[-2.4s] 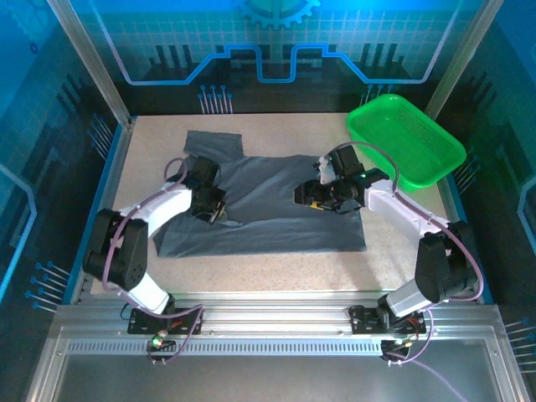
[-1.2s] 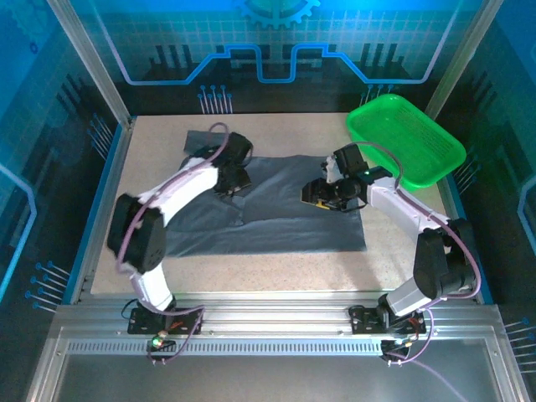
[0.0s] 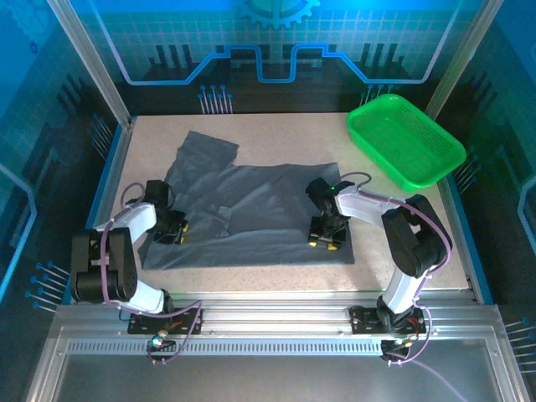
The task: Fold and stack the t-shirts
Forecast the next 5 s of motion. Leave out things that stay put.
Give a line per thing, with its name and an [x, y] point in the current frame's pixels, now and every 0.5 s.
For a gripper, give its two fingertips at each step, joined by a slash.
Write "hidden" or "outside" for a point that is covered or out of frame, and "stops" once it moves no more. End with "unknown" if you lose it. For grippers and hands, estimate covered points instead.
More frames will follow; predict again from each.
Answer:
dark gray t-shirt: [242, 210] [238, 214] [238, 214] [238, 214] [238, 214] [238, 215] [238, 215] [238, 216] [238, 216] [239, 219] [241, 229]
robot's left gripper: [181, 239]/[184, 232] [166, 231]/[171, 219] [172, 164]/[177, 154] [172, 138]/[178, 128] [179, 144]/[185, 135] [191, 154]/[196, 149] [195, 154]/[195, 154] [195, 144]/[195, 144] [197, 149]/[197, 148] [187, 162]/[188, 162] [159, 197]/[160, 196]
robot's right gripper: [315, 244]/[329, 247] [310, 229]/[326, 234] [291, 171]/[306, 175] [295, 179]/[310, 184] [293, 170]/[307, 175] [294, 173]/[307, 179] [310, 160]/[323, 164] [320, 162]/[330, 164] [324, 166]/[327, 167] [327, 165]/[327, 165] [335, 181]/[335, 181]

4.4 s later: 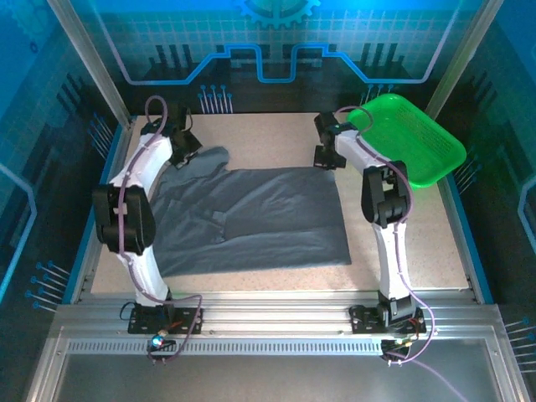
dark gray t-shirt: [239, 217] [241, 227] [243, 235] [243, 236] [243, 237] [243, 237] [243, 236] [247, 224] [249, 214] stops
robot's left gripper: [191, 156]/[191, 156] [162, 189]/[163, 189] [150, 231]/[150, 231] [148, 245]/[148, 245] [152, 255]/[153, 255] [150, 241]/[157, 230] [168, 213]/[171, 209] [174, 202]/[176, 198] [185, 189]/[191, 181] [192, 200]/[198, 192] [194, 202]/[203, 195]
robot's right gripper: [327, 167]/[327, 167] [334, 173]/[334, 173] [337, 200]/[337, 200] [338, 209]/[338, 209] [342, 214]/[344, 215] [336, 209]/[346, 212] [321, 207]/[324, 208] [327, 190]/[330, 191] [334, 189]/[338, 191] [339, 207]/[343, 208] [338, 208]/[339, 208]

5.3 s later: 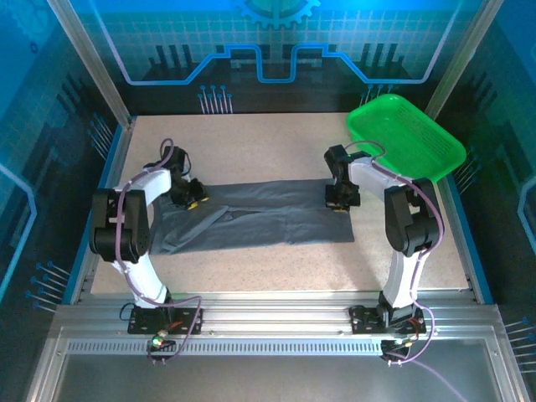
robot's left gripper: [197, 204]/[205, 199] [202, 205]/[202, 205] [201, 204]/[202, 204] [213, 227]/[213, 227] [226, 244]/[230, 239] [204, 222]/[211, 212] [165, 227]/[173, 214] [179, 243]/[185, 238] [181, 245]/[189, 237] [155, 230]/[163, 219] [163, 229]/[169, 221]
robot's right gripper: [338, 209]/[339, 210] [339, 209]/[340, 210] [339, 209]/[341, 209] [341, 209]/[342, 209] [341, 208]/[342, 208] [339, 204]/[342, 204] [328, 202]/[332, 202] [328, 203]/[331, 203] stops

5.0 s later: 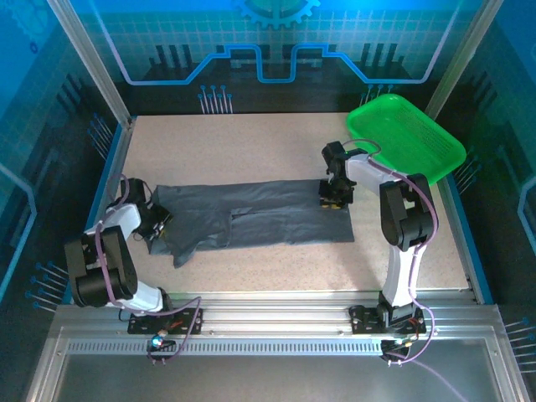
dark gray t-shirt: [248, 217] [248, 217] [248, 217] [248, 217] [249, 216] [249, 215] [249, 215] [249, 215] [278, 196] [296, 191] [296, 191]
robot's left gripper: [162, 229]/[168, 221] [161, 232]/[168, 223] [165, 228]/[167, 225] [161, 220]/[161, 220] [158, 207]/[158, 207] [156, 208]/[158, 206] [168, 210]/[175, 203] [189, 232]/[193, 226] [213, 179]/[218, 173] [263, 145]/[268, 139] [262, 149]/[270, 138]
robot's right gripper: [325, 206]/[332, 207] [324, 203]/[330, 204] [324, 203]/[330, 204] [324, 202]/[330, 203] [325, 202]/[331, 203] [329, 201]/[333, 202] [339, 210]/[343, 211] [323, 195]/[328, 195] [339, 217]/[343, 218] [316, 248]/[321, 249] [332, 219]/[344, 224]

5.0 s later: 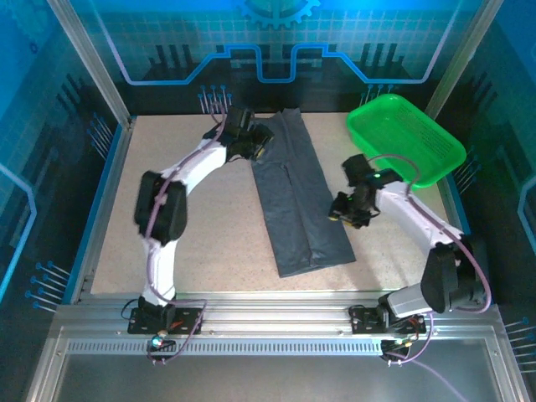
dark gray t-shirt: [296, 191] [296, 191] [296, 191] [296, 191] [292, 195] [284, 201] [282, 186] [281, 172] stops
robot's left gripper: [262, 150]/[270, 139] [272, 275]/[285, 267] [280, 273]/[280, 273] [276, 271]/[276, 271] [273, 271]/[273, 271] [257, 287]/[257, 287] [257, 226]/[257, 226] [253, 171]/[254, 171] [248, 192]/[255, 183] [252, 230]/[258, 220] [257, 215]/[257, 214]
robot's right gripper: [333, 219]/[345, 223] [349, 232]/[361, 237] [349, 243]/[362, 248] [346, 255]/[358, 259] [346, 257]/[346, 257] [334, 269]/[334, 269] [325, 220]/[325, 220] [309, 160]/[309, 161] [312, 174]/[326, 179] [314, 207]/[327, 214] [314, 208]/[314, 208]

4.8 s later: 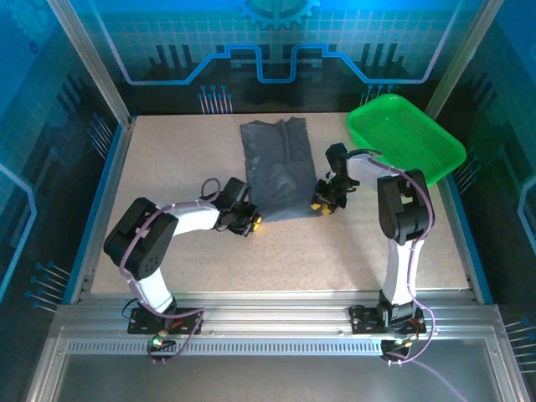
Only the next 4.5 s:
dark gray t-shirt: [281, 171] [280, 172] [281, 205] [282, 193] [284, 185] [284, 182] [283, 181] [255, 170] [219, 156] [184, 143]
robot's left gripper: [257, 223]/[258, 221] [251, 213]/[251, 213] [248, 242]/[248, 242] [247, 186]/[248, 186] [247, 162]/[253, 152] [282, 214]/[291, 199] [308, 211]/[312, 194] [293, 193]/[293, 193] [219, 172]/[219, 172] [191, 157]/[191, 157]
robot's right gripper: [315, 209]/[320, 211] [314, 212]/[314, 212] [316, 241]/[316, 241] [316, 194]/[316, 194] [303, 145]/[315, 154] [321, 182]/[335, 191] [336, 191]/[349, 201] [339, 196]/[351, 206] [334, 196]/[346, 206] [318, 191]/[331, 199]

